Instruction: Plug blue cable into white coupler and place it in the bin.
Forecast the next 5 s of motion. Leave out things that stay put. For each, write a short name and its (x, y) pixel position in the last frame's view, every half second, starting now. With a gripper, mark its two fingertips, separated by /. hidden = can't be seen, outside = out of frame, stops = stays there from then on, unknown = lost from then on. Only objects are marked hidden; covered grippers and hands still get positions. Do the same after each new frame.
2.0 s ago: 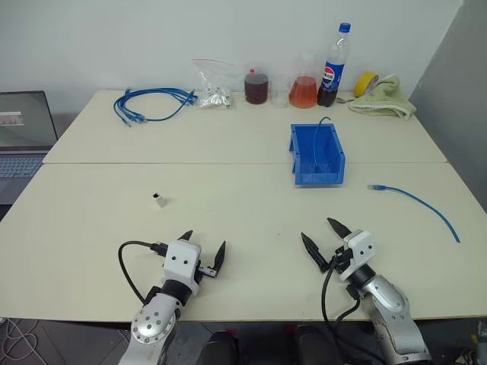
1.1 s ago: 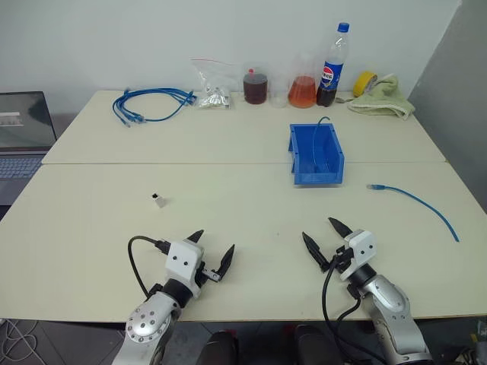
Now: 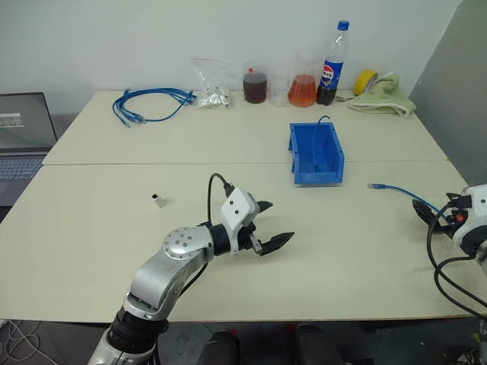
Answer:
short blue ethernet cable: (418, 202) (413, 201) (408, 200) (398, 203) (370, 220) (340, 227) (310, 235) (287, 242) stops
left gripper: (273, 205)/(294, 233) (278, 207)/(299, 237) (280, 210)/(300, 241) (275, 217)/(293, 248) (253, 229)/(269, 260) (235, 236)/(251, 265) (217, 242)/(234, 271) (204, 247)/(221, 275) (215, 245)/(233, 271) (225, 241)/(241, 268) (234, 242)/(245, 262)
right gripper: (412, 199)/(446, 193) (412, 203)/(434, 198) (410, 204)/(420, 201) (402, 208)/(405, 205) (374, 221)/(375, 217) (344, 229)/(346, 223) (315, 237)/(316, 229) (291, 246)/(292, 232) (300, 265)/(304, 232) (297, 275)/(303, 237) (295, 279)/(302, 241)

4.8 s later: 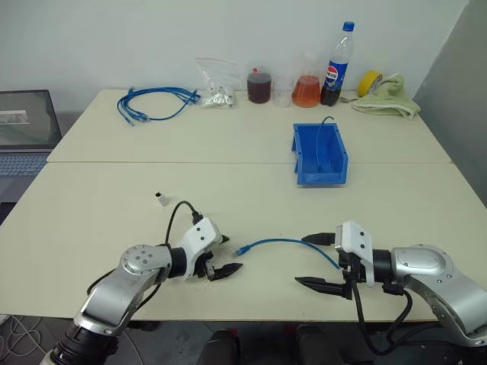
short blue ethernet cable: (287, 242) (290, 241) (293, 241) (309, 212) (312, 216) (314, 221) (315, 222) (318, 222) (333, 218) (333, 217) (329, 216)
left gripper: (230, 240)/(243, 264) (240, 245)/(248, 260) (250, 250)/(253, 255) (262, 227)/(265, 232) (266, 231)/(269, 237) (269, 236)/(272, 242) (270, 236)/(274, 247) (267, 233)/(274, 258) (244, 240)/(257, 270) (179, 242)/(204, 260) (135, 224)/(164, 236)
right gripper: (294, 278)/(301, 240) (295, 280)/(302, 243) (296, 283)/(302, 246) (288, 276)/(296, 241) (281, 260)/(286, 235) (273, 244)/(275, 229) (272, 239)/(273, 230) (275, 238)/(275, 231) (289, 234)/(289, 227) (290, 231)/(290, 225) (285, 230)/(286, 223)

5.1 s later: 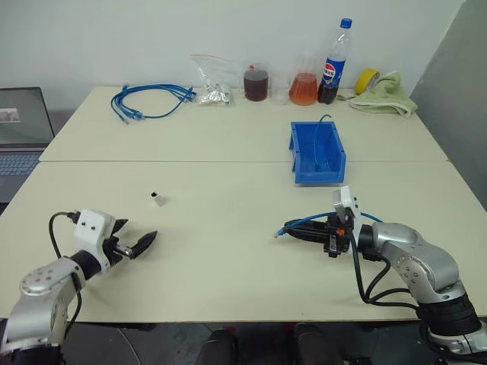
white coupler: (159, 200) (159, 200) (159, 200) (158, 200) (154, 198) (164, 207) (206, 234) (226, 245) (233, 248) stops
left gripper: (128, 220)/(157, 231) (138, 205)/(166, 217) (140, 199)/(167, 210) (146, 194)/(168, 204) (155, 194)/(168, 201) (173, 204)/(180, 209) (219, 232)/(223, 240) (239, 244)/(242, 254) (246, 245)/(249, 260) (246, 240)/(249, 270) (234, 232)/(239, 263)

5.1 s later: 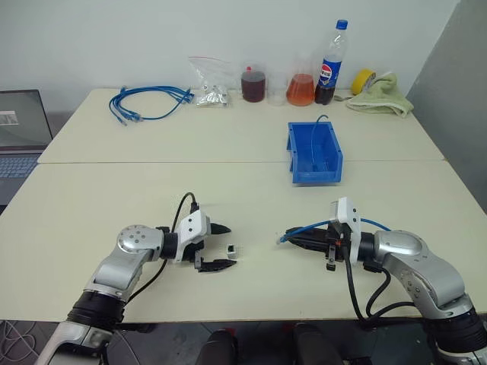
short blue ethernet cable: (333, 222) (333, 221) (333, 221) (318, 219) (302, 217) (290, 217) (289, 216) (286, 212) (282, 213) stops
left gripper: (231, 230)/(237, 262) (234, 242)/(237, 260) (237, 249)/(241, 261) stops
right gripper: (285, 237)/(286, 230) (285, 236)/(286, 230) (285, 236)/(286, 230) (271, 238)/(271, 231) (257, 240)/(257, 233) (246, 241)/(245, 233) (244, 243)/(244, 235) (241, 244)/(241, 238) (239, 246)/(239, 239) stops

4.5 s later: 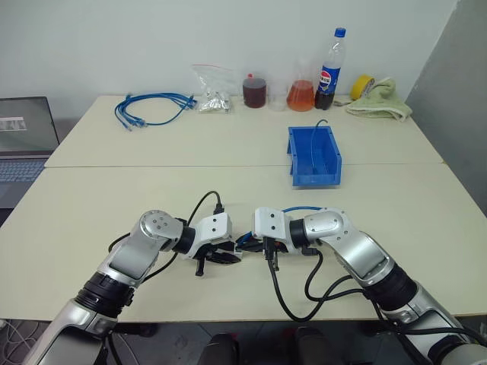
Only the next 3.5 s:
short blue ethernet cable: (280, 213) (279, 213) (279, 212) (330, 174) (363, 141) (354, 139) (351, 148) (352, 173)
white coupler: (237, 252) (237, 252) (237, 252) (278, 193) (307, 151) (311, 157) (307, 163) (304, 162)
thin blue cable piece: (315, 143) (315, 143) (315, 143) (315, 143) (315, 140) (316, 127) (325, 129) (325, 129)
left gripper: (239, 247)/(241, 260) (238, 247)/(241, 265) (237, 247)/(241, 270) (242, 199)/(257, 224) (258, 162)/(279, 188) (273, 159)/(294, 186) (275, 161)/(295, 187) (274, 167)/(294, 192)
right gripper: (237, 247)/(237, 240) (237, 246)/(237, 239) (237, 245)/(237, 238) (286, 188)/(286, 182) (320, 143)/(322, 138) (321, 138)/(330, 134) (349, 115)/(376, 110) (403, 97)/(431, 87)

